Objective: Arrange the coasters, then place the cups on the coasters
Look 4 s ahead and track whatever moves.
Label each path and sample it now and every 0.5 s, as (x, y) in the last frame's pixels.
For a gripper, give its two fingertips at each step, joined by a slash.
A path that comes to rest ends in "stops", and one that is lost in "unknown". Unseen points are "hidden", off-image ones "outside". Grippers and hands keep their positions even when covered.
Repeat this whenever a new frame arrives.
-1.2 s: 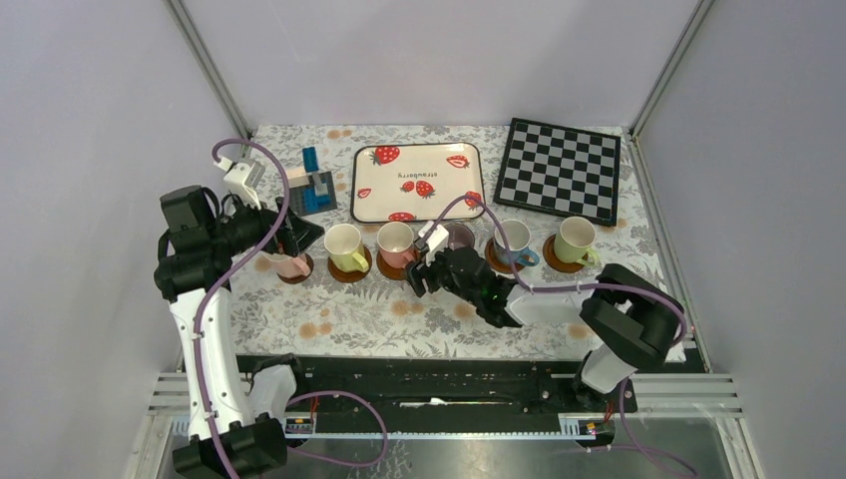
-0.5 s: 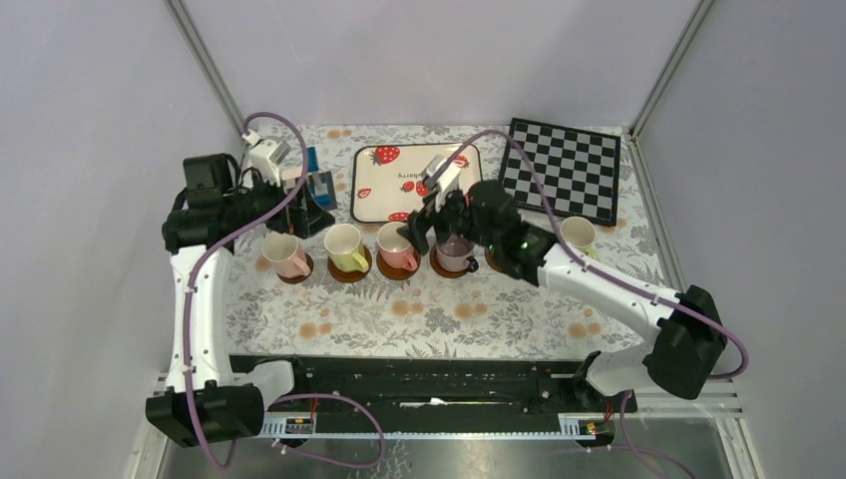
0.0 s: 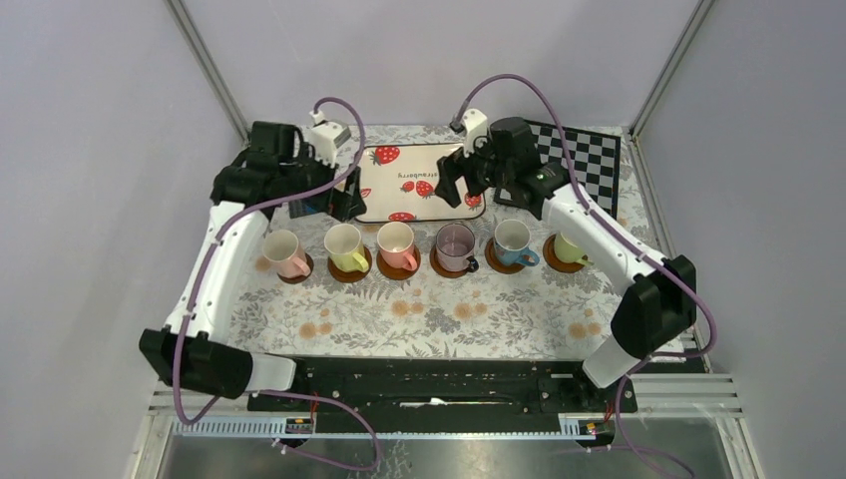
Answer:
robot's left gripper: (335, 192)/(366, 208) (354, 204)/(379, 225) (370, 186)/(387, 199) (373, 188)/(390, 199) (373, 187)/(390, 199) (372, 187)/(390, 198) (370, 186)/(393, 200) (326, 122)/(362, 135) (262, 168)/(301, 170)
robot's right gripper: (436, 191)/(462, 170) (463, 187)/(488, 174) (467, 189)/(482, 182) (469, 209)/(480, 203) (477, 214)/(488, 207) (477, 222)/(488, 215) (472, 219)/(486, 211) (463, 141)/(492, 127) (549, 171)/(579, 168)

